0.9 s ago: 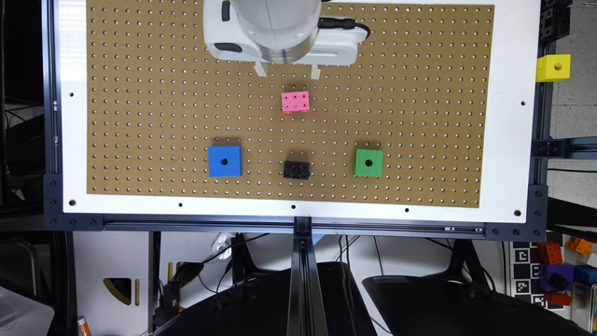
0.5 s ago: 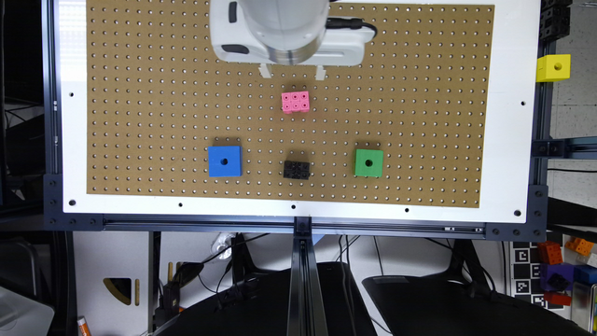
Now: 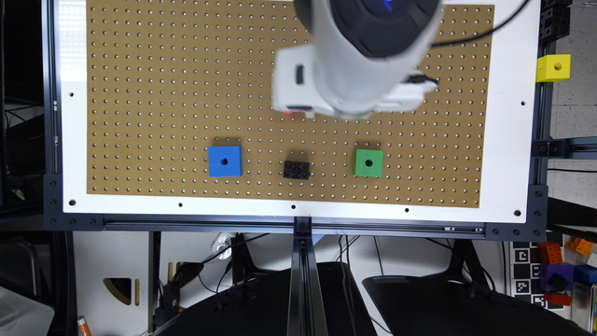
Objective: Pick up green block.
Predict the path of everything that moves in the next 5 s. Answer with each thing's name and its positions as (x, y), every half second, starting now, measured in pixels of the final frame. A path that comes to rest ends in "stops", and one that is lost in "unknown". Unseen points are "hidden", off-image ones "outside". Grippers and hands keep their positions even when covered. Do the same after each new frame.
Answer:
gripper: (336, 112) (380, 138) (390, 151) (383, 151) (377, 153) (369, 154) (369, 162) stops

